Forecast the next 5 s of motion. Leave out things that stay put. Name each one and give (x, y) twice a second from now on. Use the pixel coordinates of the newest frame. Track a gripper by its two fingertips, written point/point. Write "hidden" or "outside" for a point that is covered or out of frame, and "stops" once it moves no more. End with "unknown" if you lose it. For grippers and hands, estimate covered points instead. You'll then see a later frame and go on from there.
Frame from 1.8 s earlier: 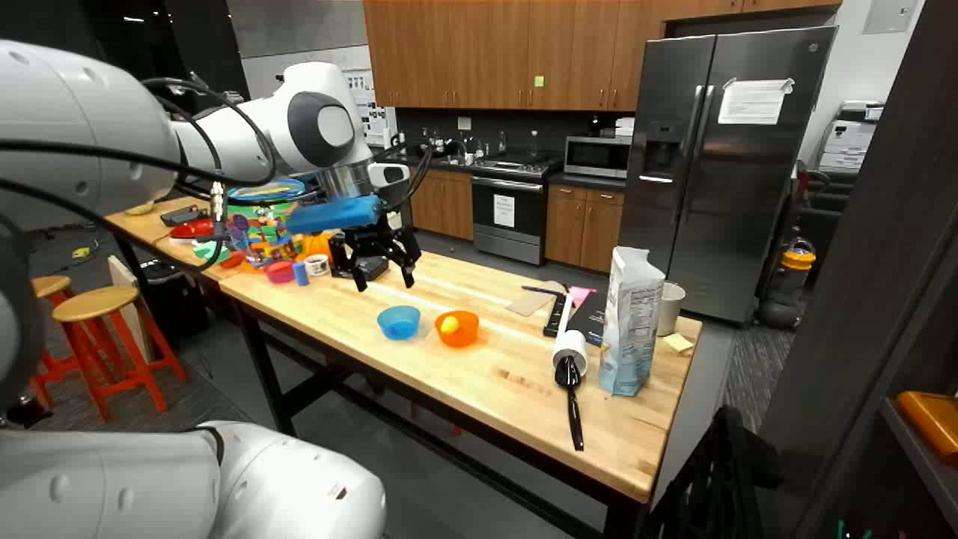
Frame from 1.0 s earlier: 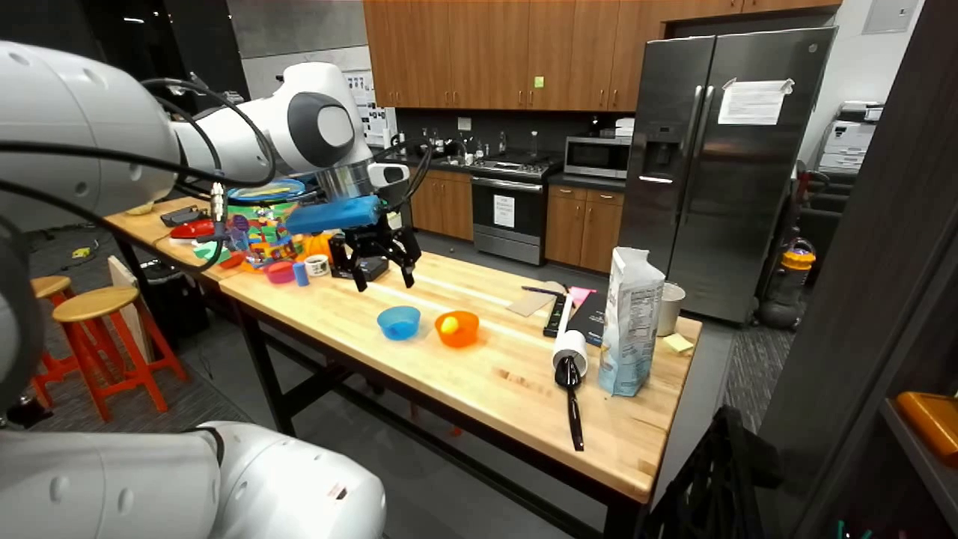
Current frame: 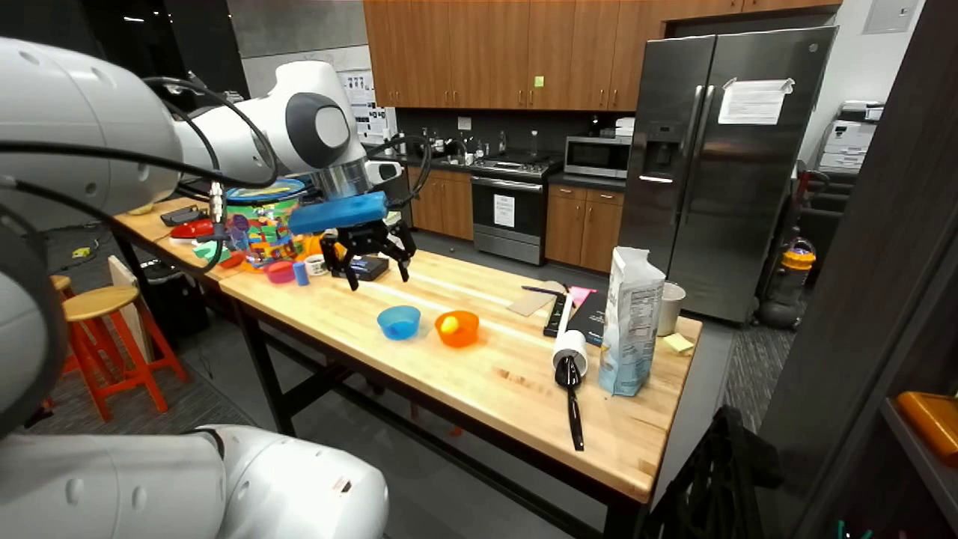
gripper: (414, 283)/(367, 290) (409, 282)/(362, 296) (447, 322)/(405, 338) (454, 320)/(421, 339) (441, 316)/(412, 335) (442, 312)/(415, 333) (437, 312)/(420, 334) (465, 300)/(453, 322) (455, 306)/(445, 325) (456, 317)/(448, 334) (465, 325)/(458, 341)

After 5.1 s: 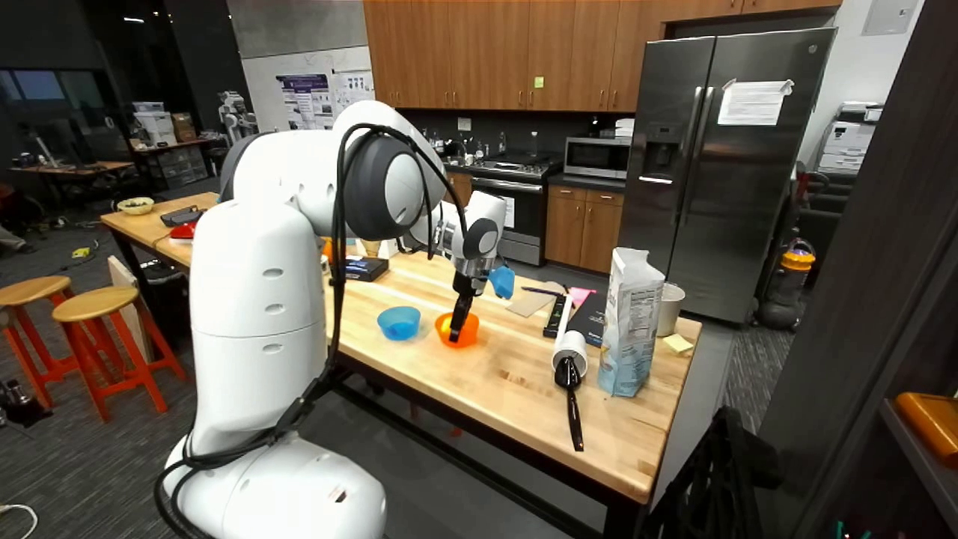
orange bowl: (457, 328) (457, 328) (458, 332) (461, 330) (461, 320) (431, 320) (400, 319) (361, 319) (394, 315) (464, 295) (527, 264)
blue bowl: (398, 322) (398, 322) (398, 322) (398, 322) (398, 322) (392, 323) (386, 324) (363, 325) (395, 323) (439, 320) (451, 319)
small yellow ball: (449, 325) (449, 325) (451, 329) (454, 327) (455, 317) (424, 317) (393, 316) (354, 317) hidden hidden (518, 269)
gripper: (466, 326)/(459, 342) (462, 331)/(457, 348) (462, 347)/(460, 355) (464, 338)/(464, 339) (465, 327)/(465, 328) (456, 314)/(456, 315) (421, 313)/(421, 313) (361, 325)/(361, 326) (382, 318)/(382, 318) (465, 302)/(465, 303) (529, 265)/(529, 266)

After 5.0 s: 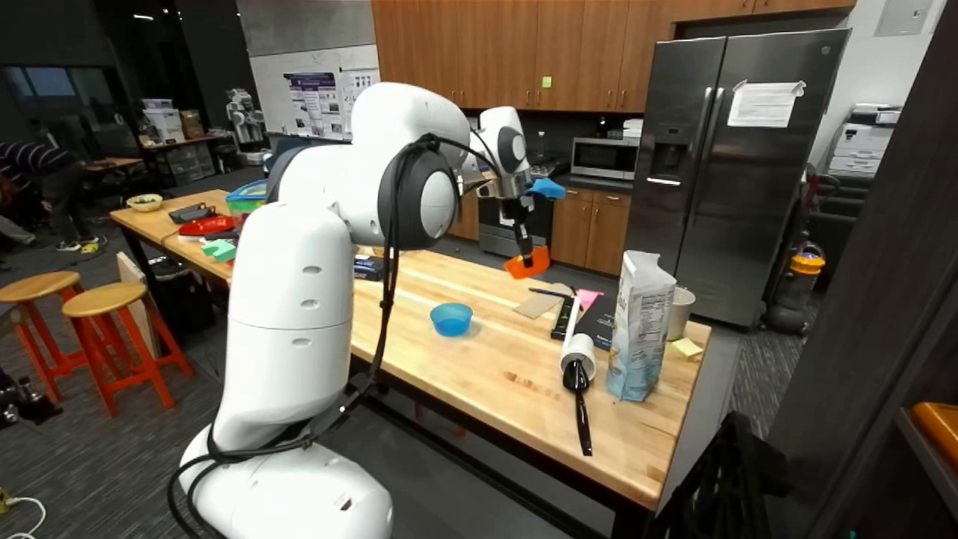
orange bowl: (527, 264) (556, 259) (592, 265) (608, 275) (611, 276) (612, 276) (612, 275) (587, 278) hidden hidden hidden
gripper: (529, 265)/(529, 266) (561, 256)/(562, 256) (602, 263)/(603, 263) (623, 276)/(624, 276) (626, 280)/(627, 281) (628, 279)/(629, 280) (628, 279)/(629, 280) (599, 278)/(600, 279) (536, 275)/(537, 275) (511, 284)/(512, 284) (508, 287)/(509, 287)

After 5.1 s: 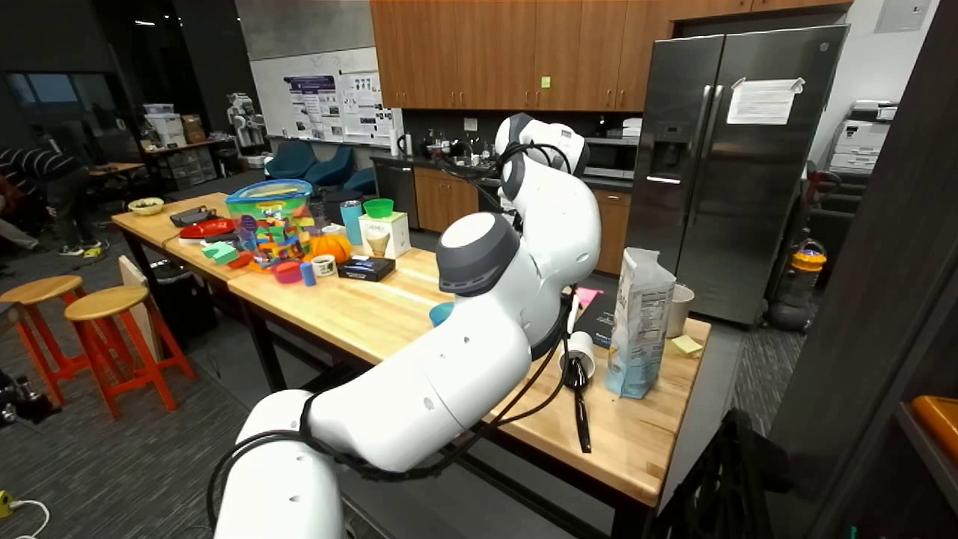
orange bowl: hidden hidden (453, 286) (435, 287) (432, 299) (429, 310) (428, 320) (435, 323) (449, 311) (446, 304) hidden
small yellow ball: hidden hidden (447, 283) (428, 284) (425, 296) (421, 308) (421, 318) (428, 320) (442, 311) hidden hidden
gripper: (508, 287)/(509, 287) (498, 289)/(499, 289) (474, 285)/(476, 285) (457, 284)/(459, 284) (453, 293)/(454, 293) (454, 305)/(456, 304) (447, 310)/(449, 309) (453, 314)/(454, 314) (468, 303)/(470, 303) (466, 287)/(467, 287) (452, 294)/(453, 293)

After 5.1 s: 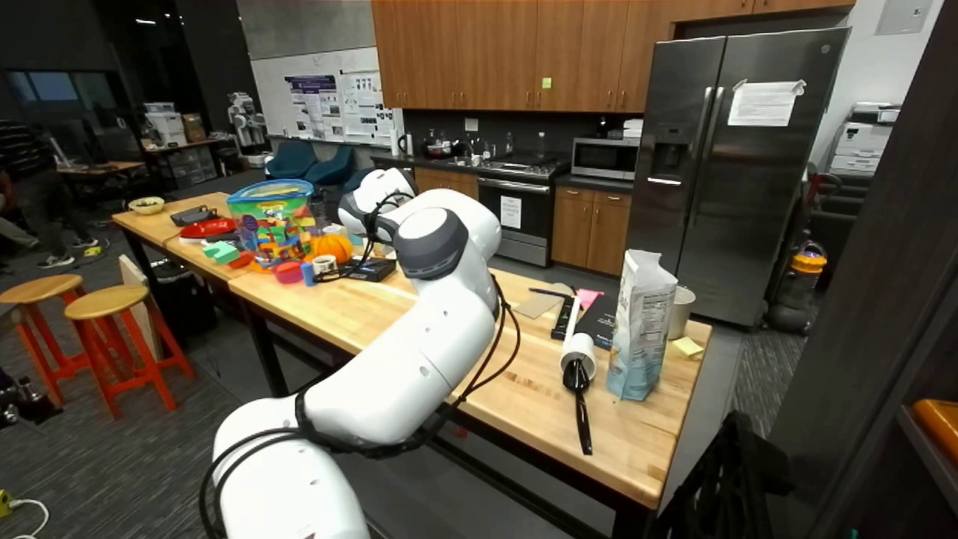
gripper: (457, 294)/(458, 293) (467, 290)/(468, 289) (471, 282)/(471, 281) (468, 285)/(469, 284) (467, 279)/(467, 278) (447, 272)/(447, 271) (455, 277)/(455, 276) (457, 278)/(457, 277) (458, 289)/(458, 288) (464, 291)/(465, 290) (466, 290)/(467, 289)

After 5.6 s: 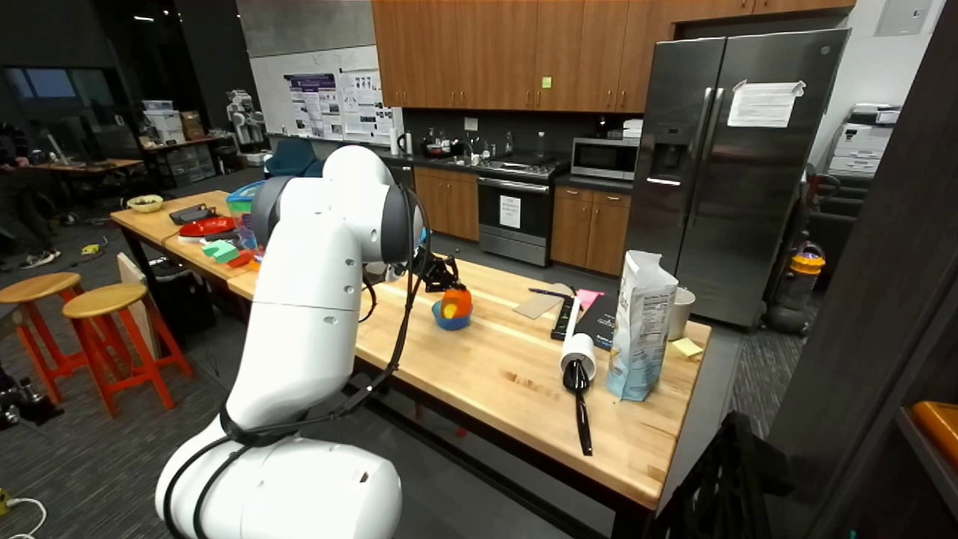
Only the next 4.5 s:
orange bowl: (457, 305) (447, 303) (437, 301) (423, 305) (421, 302) hidden hidden (430, 289) (424, 280) (416, 268)
blue bowl: (452, 314) (444, 312) (435, 310) (423, 313) stops
small yellow ball: (449, 310) (440, 307) (431, 304) (418, 308) hidden hidden hidden (428, 296) (421, 288) (413, 277)
gripper: (464, 289)/(465, 288) (461, 285)/(462, 285) (451, 288)/(452, 288) (441, 296)/(442, 295) (439, 286)/(440, 285) (434, 264)/(435, 264) (433, 265)/(435, 264) (439, 278)/(440, 277) (429, 260)/(430, 259) (418, 247)/(418, 246)

